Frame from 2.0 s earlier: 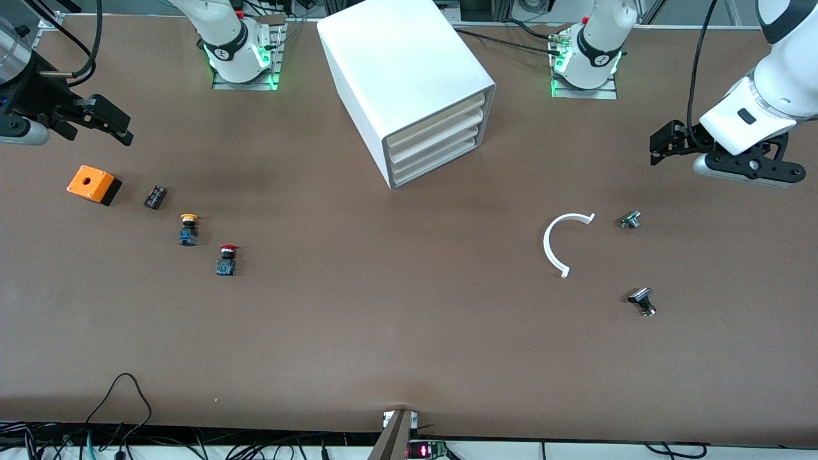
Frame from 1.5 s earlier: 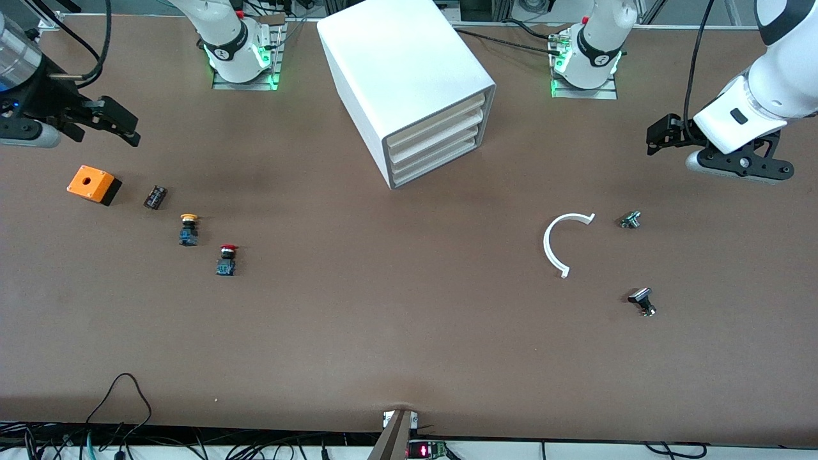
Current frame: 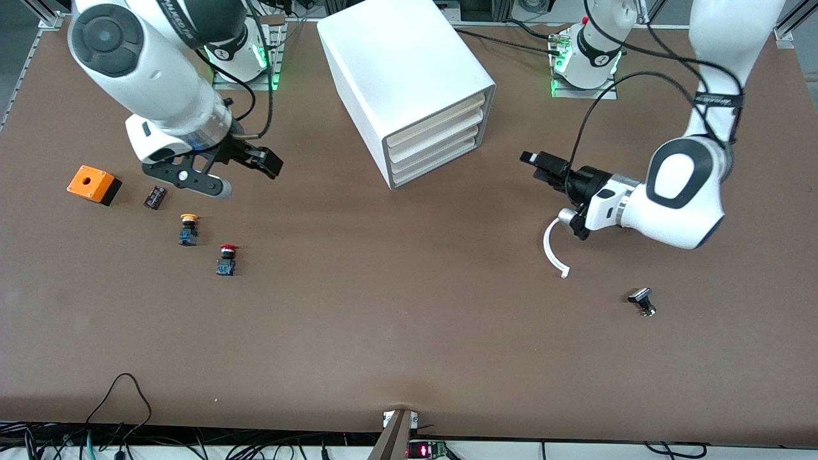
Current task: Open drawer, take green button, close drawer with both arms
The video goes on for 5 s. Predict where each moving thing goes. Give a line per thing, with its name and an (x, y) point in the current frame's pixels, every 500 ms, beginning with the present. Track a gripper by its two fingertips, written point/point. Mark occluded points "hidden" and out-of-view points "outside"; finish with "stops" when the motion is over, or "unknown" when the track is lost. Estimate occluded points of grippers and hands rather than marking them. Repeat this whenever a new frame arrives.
white drawer: (422, 139) (422, 139) (422, 139) (422, 139) (422, 139) (429, 150) (438, 162) (444, 170) stops
robot's left gripper: (521, 156)/(533, 172) (488, 147)/(492, 167) (470, 141)/(474, 158) (459, 136)/(461, 150) (458, 139)/(459, 143) (465, 150)/(465, 154) (477, 177)/(478, 180) (496, 192)/(503, 205) (538, 202)/(561, 216) (563, 216)/(598, 221) (563, 219)/(597, 220)
robot's right gripper: (229, 161)/(272, 174) (274, 171)/(315, 186) (306, 178)/(345, 193) (316, 181)/(355, 196) (329, 181)/(367, 197) (354, 187)/(391, 205) (390, 193)/(425, 213) (422, 186)/(452, 208) (444, 169)/(470, 192) (445, 171)/(469, 193) (455, 176)/(466, 185)

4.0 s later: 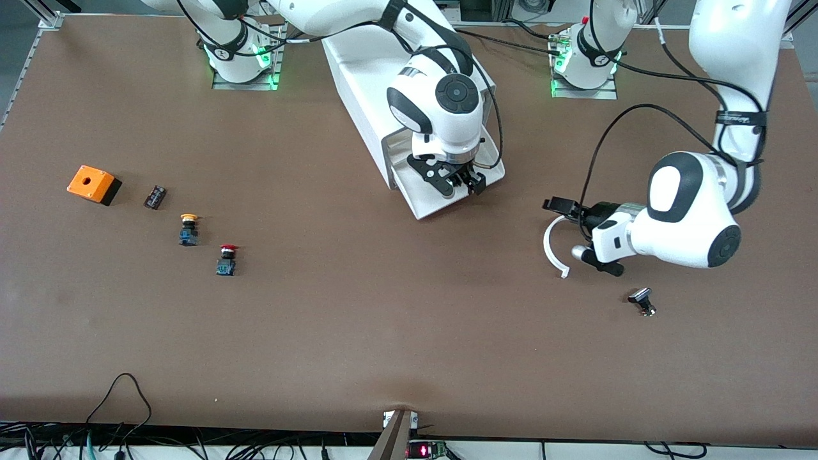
white drawer: (445, 171) (445, 171) (445, 171) (445, 171) (445, 171) (445, 171) (445, 171) (444, 170) (443, 169) (442, 167) (432, 154)
green button: (458, 176) (458, 176) (458, 176) hidden hidden hidden (276, 261) (272, 261) (267, 262) stops
robot's left gripper: (543, 204)/(569, 217) (564, 217)/(598, 220) (563, 219)/(597, 220) (563, 218)/(597, 219) (559, 218)/(593, 218) (501, 221)/(534, 212) (479, 212)/(511, 203) (460, 194)/(491, 186) (458, 193)/(489, 184) (469, 203)/(499, 193) (454, 187)/(485, 179)
robot's right gripper: (444, 168)/(470, 191) (445, 171)/(469, 193) (455, 176)/(466, 185) (458, 176)/(471, 185) (416, 202)/(433, 206) (335, 236)/(352, 236) (277, 255)/(292, 252) (258, 260)/(273, 257) (248, 265)/(273, 261) (222, 264)/(260, 257) (185, 235)/(228, 230)

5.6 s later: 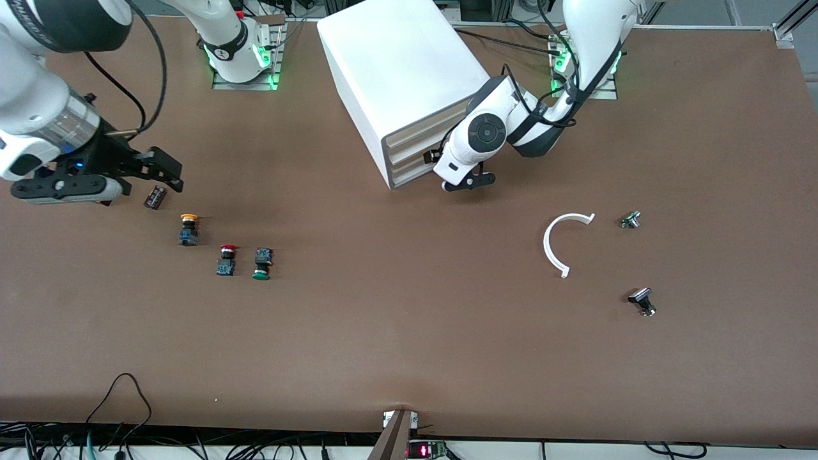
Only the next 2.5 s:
robot's left gripper: (433, 158)/(464, 152) (435, 160)/(466, 153) (480, 196)/(516, 188) (570, 207)/(613, 208) (656, 186)/(708, 193) (690, 170)/(741, 172)
robot's right gripper: (130, 191)/(178, 188) (100, 173)/(151, 173) (95, 153)/(146, 157) (84, 155)/(135, 158) (80, 155)/(132, 158) (75, 155)/(128, 155)

